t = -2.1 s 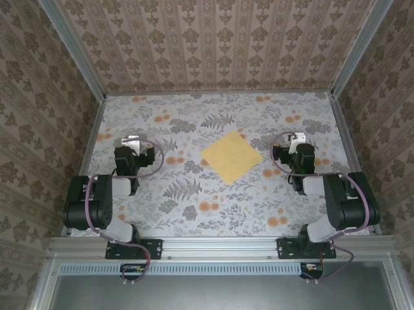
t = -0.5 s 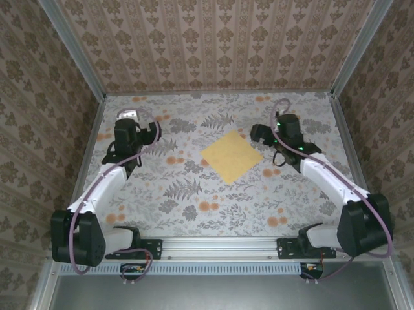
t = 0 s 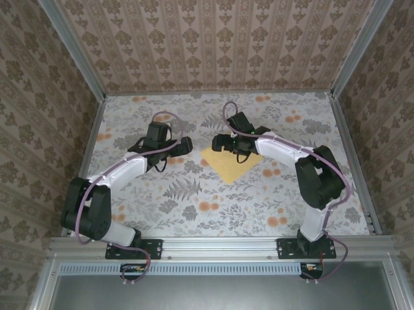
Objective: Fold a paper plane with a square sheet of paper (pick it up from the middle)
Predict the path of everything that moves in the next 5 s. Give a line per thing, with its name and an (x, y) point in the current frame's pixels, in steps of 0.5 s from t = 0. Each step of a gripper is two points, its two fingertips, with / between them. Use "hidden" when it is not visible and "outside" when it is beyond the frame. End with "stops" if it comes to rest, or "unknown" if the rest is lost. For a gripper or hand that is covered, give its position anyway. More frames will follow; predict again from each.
yellow square paper sheet: (232, 156) (232, 156) (237, 164) (243, 171) (246, 175) (246, 175) (239, 174) (224, 169) (206, 163) (211, 171) (213, 176)
robot's left gripper: (167, 148)/(187, 144) (169, 150)/(189, 144) (171, 151)/(190, 145) (172, 153)/(191, 147) (176, 159)/(194, 152) (179, 158)/(197, 151) (182, 158)/(199, 150) (189, 162)/(199, 152) (199, 159)/(205, 152) (195, 165)/(201, 159) (206, 167)/(207, 166)
robot's right gripper: (216, 146)/(235, 149) (222, 153)/(241, 156) (233, 168)/(252, 174) (233, 172)/(256, 171) (236, 169)/(257, 170) (237, 170)/(255, 172) (240, 170)/(248, 171) (210, 155)/(213, 158) (207, 157)/(210, 161) (210, 165)/(213, 167) (214, 171)/(216, 173)

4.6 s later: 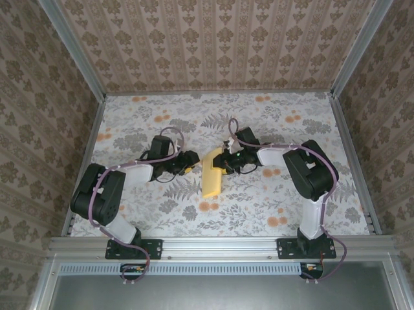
robot's left gripper: (194, 166)/(200, 160) (207, 168)/(207, 168) (207, 172)/(207, 172) (208, 172)/(208, 172) (198, 164)/(203, 161) (182, 161)/(188, 156) (192, 167)/(198, 163) (200, 170)/(206, 167) (209, 175)/(211, 173) stops
robot's right gripper: (211, 168)/(214, 170) (214, 172)/(217, 174) (213, 172)/(219, 175) (219, 173)/(226, 176) (221, 176)/(226, 178) (221, 177)/(227, 178) (220, 177)/(227, 179) (220, 177)/(227, 179) (220, 178)/(227, 179) (220, 177)/(227, 178) (222, 169)/(230, 170)

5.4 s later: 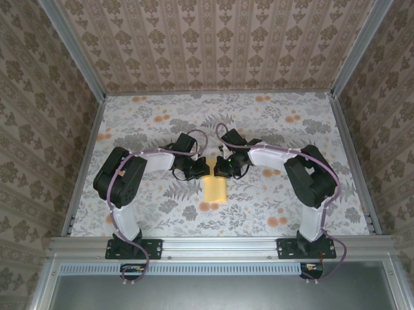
robot's right gripper: (216, 176)/(216, 176) (219, 179)/(219, 179) (224, 171)/(224, 171) (218, 175)/(219, 175) (229, 167)/(229, 167) (218, 167)/(219, 167) (225, 161)/(226, 161) (220, 161)/(221, 161) (234, 152)/(234, 152) (220, 177)/(220, 177) (221, 187)/(221, 187)

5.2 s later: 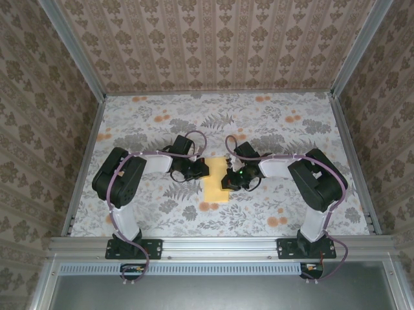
yellow square paper sheet: (216, 180) (216, 179) (216, 179) (215, 180) (208, 183) stops
robot's left gripper: (208, 177)/(208, 177) (208, 178)/(208, 178) (208, 178)/(208, 177) (208, 177)/(208, 177) (197, 181)/(197, 181) (206, 171)/(206, 171) (215, 173)/(215, 173) stops
robot's right gripper: (221, 189)/(222, 189) (228, 197)/(228, 197) (221, 191)/(221, 191) (224, 197)/(224, 197) (230, 191)/(230, 191) (217, 184)/(218, 184) (216, 182)/(216, 183) (215, 182)/(216, 182) (220, 188)/(220, 188) (220, 187)/(220, 187) (214, 185)/(214, 185)

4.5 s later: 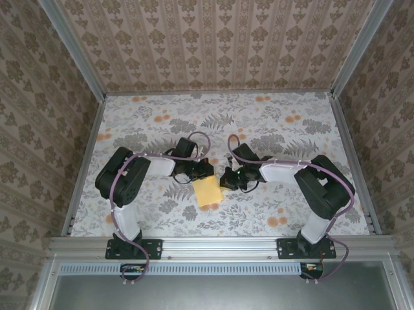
robot's left gripper: (213, 175)/(213, 175) (213, 175)/(213, 175) (213, 175)/(213, 175) (213, 174)/(213, 174) (213, 174)/(213, 174) (212, 174)/(212, 174) (211, 174)/(211, 174) (213, 172)/(213, 172) (206, 161)/(206, 161) (213, 162)/(213, 162) (214, 170)/(214, 170)
robot's right gripper: (220, 187)/(220, 187) (213, 185)/(214, 185) (225, 199)/(226, 199) (216, 188)/(216, 188) (219, 196)/(219, 196) (216, 189)/(216, 189) (214, 189)/(215, 189) (215, 190)/(215, 190) (216, 191)/(217, 191) stops

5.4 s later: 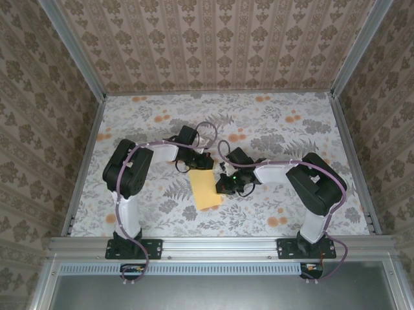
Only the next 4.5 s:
yellow square paper sheet: (204, 185) (204, 186) (207, 184) (209, 182) (212, 179) (213, 179) stops
robot's left gripper: (213, 167)/(213, 167) (202, 153)/(202, 153) (184, 144)/(193, 141) (171, 171)/(187, 163) (187, 192)/(202, 184) (195, 192)/(206, 186) (177, 189)/(187, 180) (171, 187)/(181, 177) (171, 188)/(182, 178) (173, 190)/(184, 180)
robot's right gripper: (217, 194)/(217, 194) (217, 193)/(217, 194) (206, 173)/(210, 173) (206, 172)/(211, 173) (216, 167)/(221, 169) (217, 165)/(224, 167) (208, 182)/(224, 178) (205, 196)/(223, 188) (207, 195)/(222, 188) (208, 193)/(223, 188)

